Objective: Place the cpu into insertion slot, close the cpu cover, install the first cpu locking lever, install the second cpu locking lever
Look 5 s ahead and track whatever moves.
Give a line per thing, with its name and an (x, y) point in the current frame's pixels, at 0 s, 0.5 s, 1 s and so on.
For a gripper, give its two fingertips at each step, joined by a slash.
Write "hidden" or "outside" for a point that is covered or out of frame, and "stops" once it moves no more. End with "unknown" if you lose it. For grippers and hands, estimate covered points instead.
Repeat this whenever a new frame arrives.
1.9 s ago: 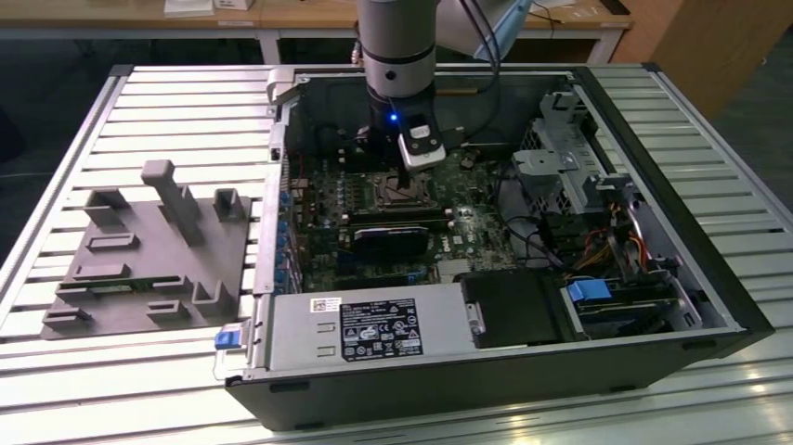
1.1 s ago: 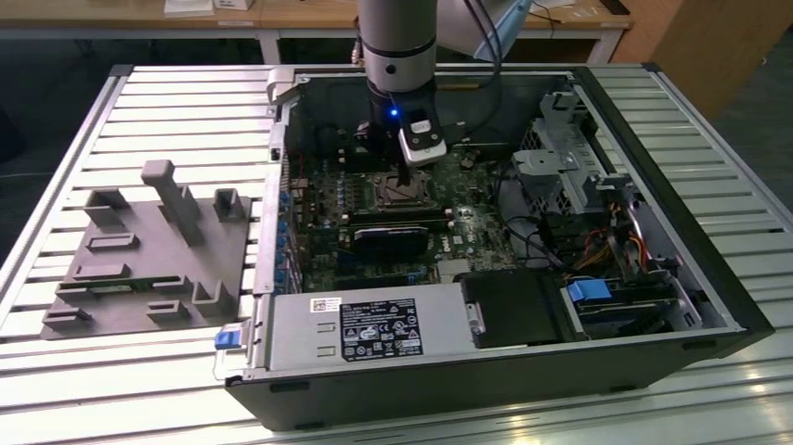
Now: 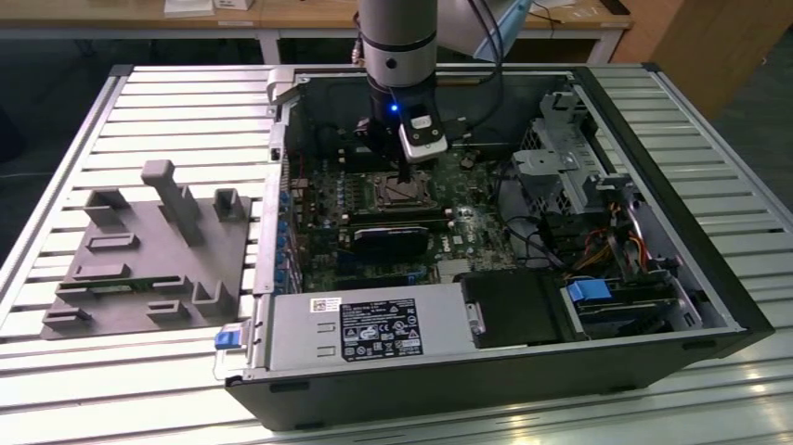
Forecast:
gripper: (406, 183)/(406, 183) (406, 183)/(406, 183) (406, 184)/(406, 184) (407, 189)/(407, 188) (408, 191)/(408, 191) (408, 187)/(408, 187) (408, 189)/(408, 189) (409, 193)/(409, 193) (410, 197)/(410, 197) stops

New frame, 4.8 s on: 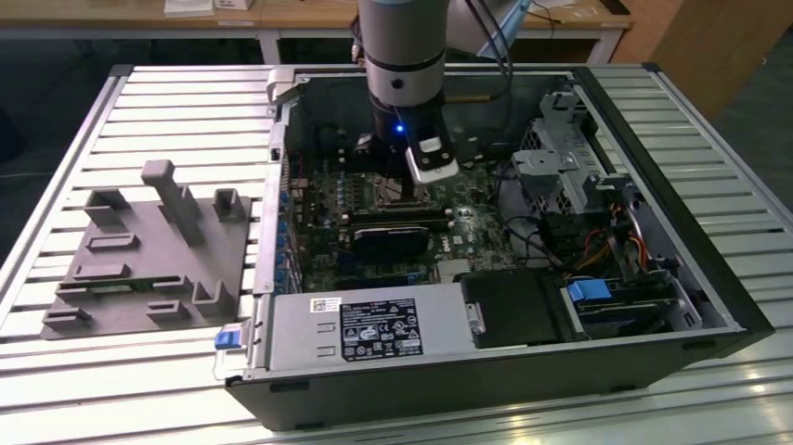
gripper: (409, 199)/(409, 199) (407, 201)/(407, 201) (404, 204)/(403, 204) (401, 205)/(401, 205) (399, 203)/(399, 203) (398, 203)/(398, 203) (396, 205)/(396, 205) (391, 205)/(391, 205) stops

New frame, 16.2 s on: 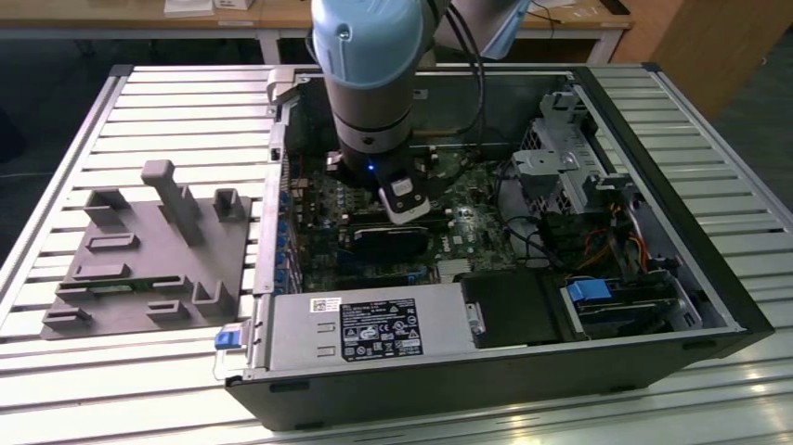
gripper: (379, 201)/(379, 201) (385, 201)/(384, 201) (388, 203)/(388, 203) (391, 204)/(391, 204) (395, 204)/(395, 204) (399, 203)/(398, 203) (400, 201)/(400, 201) (401, 199)/(401, 198) (402, 196)/(402, 196) stops

